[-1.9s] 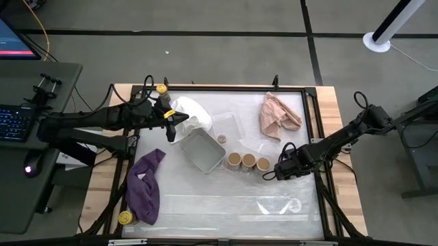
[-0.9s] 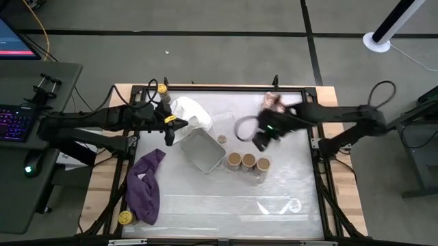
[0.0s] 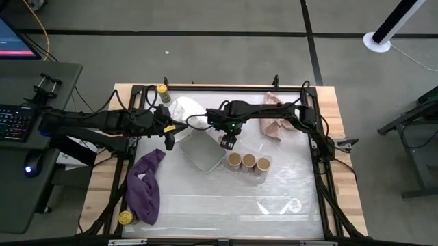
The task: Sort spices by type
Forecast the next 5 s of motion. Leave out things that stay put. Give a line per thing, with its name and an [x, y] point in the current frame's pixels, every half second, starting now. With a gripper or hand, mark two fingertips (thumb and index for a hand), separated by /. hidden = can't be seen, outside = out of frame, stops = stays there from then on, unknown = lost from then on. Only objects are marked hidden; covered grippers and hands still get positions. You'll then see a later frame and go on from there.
robot's left gripper: [188, 125]/[188, 125] [188, 125]/[188, 125] [188, 125]/[188, 125] [188, 125]/[188, 125] [186, 127]/[186, 127] [186, 127]/[186, 127] [186, 126]/[186, 126] [187, 117]/[187, 117] [172, 91]/[172, 91] [164, 87]/[164, 87] [160, 84]/[163, 84]
robot's right gripper: [231, 141]/[234, 134] [229, 140]/[233, 133] [226, 137]/[233, 134] [224, 137]/[231, 134] [224, 137]/[232, 134] [224, 136]/[234, 132] [221, 132]/[230, 128] [236, 108]/[244, 100] [258, 135]/[261, 125] [273, 135]/[282, 126] [275, 132]/[284, 124]

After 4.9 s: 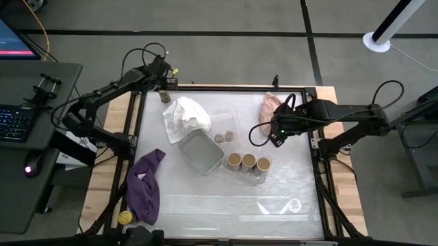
yellow-lidded spice jar: [164, 94] [164, 94] [164, 94] [166, 97] [175, 118] [183, 138] [197, 143] [198, 140] stops
robot's left gripper: [161, 84]/[163, 84] [155, 83]/[165, 83] [157, 89]/[169, 89] [158, 90]/[169, 90] [161, 84]/[169, 84] [182, 120]/[184, 127] [194, 138]/[194, 147] [199, 133]/[198, 142] [198, 132]/[197, 142] [199, 127]/[198, 140] [181, 135]/[184, 148]
robot's right gripper: [276, 131]/[285, 124] [273, 134]/[281, 125] [272, 135]/[280, 125] [272, 134]/[281, 126] [271, 133]/[280, 125] [270, 128]/[279, 120] stops

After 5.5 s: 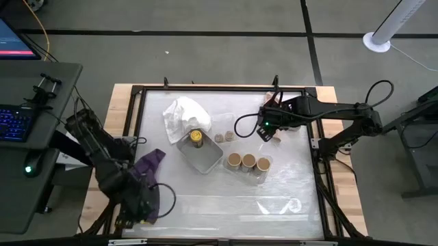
yellow-lidded spice jar: hidden hidden hidden hidden hidden hidden [164, 180] [169, 173] [176, 160] [183, 148] [185, 146]
robot's left gripper: [140, 198]/[135, 214] [131, 211]/[128, 228] [126, 210]/[124, 226] [128, 208]/[126, 224] [123, 206]/[122, 222] [122, 208]/[121, 218] [129, 209]/[126, 219] [169, 146]/[171, 155] [178, 138]/[179, 146] stops

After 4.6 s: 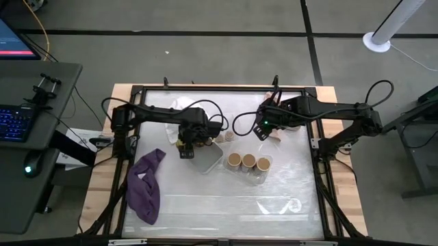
robot's left gripper: [181, 139]/[181, 149] [183, 137]/[184, 148] [192, 122]/[195, 131] [199, 132]/[199, 132] [203, 134]/[203, 134] [198, 134]/[198, 134] [196, 137]/[196, 137] [196, 136]/[196, 136] [200, 131]/[200, 131] stops

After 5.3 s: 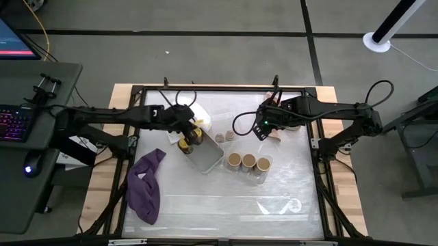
robot's left gripper: [197, 127]/[197, 127] [192, 121]/[192, 121] [180, 126]/[180, 126] [174, 129]/[174, 129] [174, 129]/[174, 129] [174, 129]/[174, 129] [174, 129]/[174, 129] [175, 129]/[175, 129] [171, 128]/[171, 128] [166, 128]/[166, 128] [172, 139]/[172, 139]
robot's right gripper: [261, 126]/[270, 118] [258, 123]/[267, 115] [260, 129]/[264, 123] [284, 153]/[284, 153] [267, 144]/[267, 144] [268, 148]/[268, 148] [270, 151]/[270, 151] [278, 144]/[278, 144] [277, 144]/[277, 144] stops

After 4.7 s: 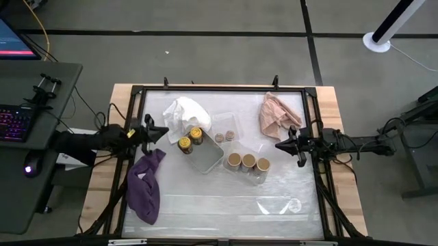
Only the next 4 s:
human hand: outside outside outside outside outside [4, 171]/[22, 156] [10, 168]/[25, 154] [16, 166]/[28, 153] [19, 165]/[29, 152]
robot's left gripper: [168, 129]/[168, 129] [172, 140]/[172, 140] stops

